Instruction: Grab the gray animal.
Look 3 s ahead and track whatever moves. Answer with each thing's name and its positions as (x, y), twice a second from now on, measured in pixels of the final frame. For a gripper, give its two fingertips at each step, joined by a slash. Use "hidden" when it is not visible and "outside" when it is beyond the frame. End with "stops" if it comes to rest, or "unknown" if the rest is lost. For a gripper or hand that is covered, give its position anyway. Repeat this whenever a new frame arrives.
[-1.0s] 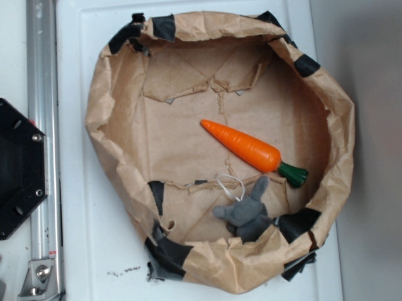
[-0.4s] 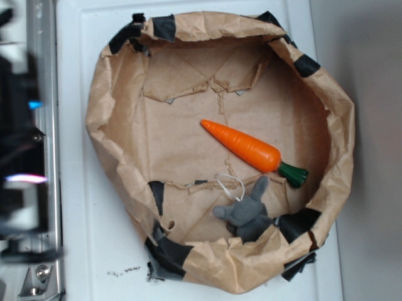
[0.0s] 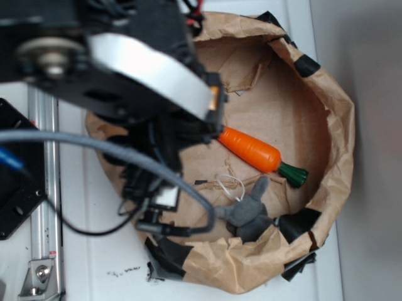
gray plush bunny: (246, 213) (246, 213) hidden hidden hidden hidden (280, 157)
black robot gripper: (135, 154)/(176, 160) (198, 172)/(241, 181) (217, 198)/(259, 210) (225, 201)/(259, 211) (234, 205)/(259, 212) (245, 180)/(268, 185) (252, 154)/(276, 158)

